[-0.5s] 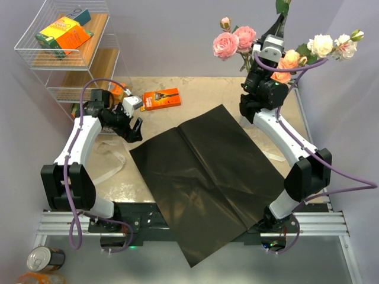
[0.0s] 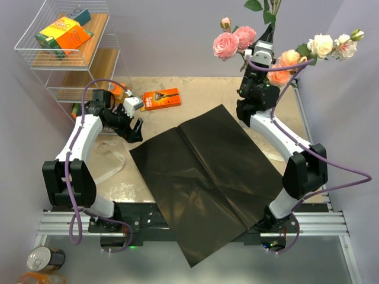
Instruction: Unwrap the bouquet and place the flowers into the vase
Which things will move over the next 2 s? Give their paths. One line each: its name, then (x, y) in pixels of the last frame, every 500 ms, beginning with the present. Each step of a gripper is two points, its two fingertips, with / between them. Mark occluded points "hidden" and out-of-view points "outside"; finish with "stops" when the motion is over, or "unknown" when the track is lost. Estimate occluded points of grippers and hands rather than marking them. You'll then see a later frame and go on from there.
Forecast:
pink rose stem with leaves: (269, 12) (273, 22) (265, 40) (254, 53) (250, 56)
robot's right gripper: (272, 24)/(272, 24) (263, 38)/(276, 42) (253, 49)/(275, 54) (236, 72)/(264, 72) (227, 114)/(251, 112)

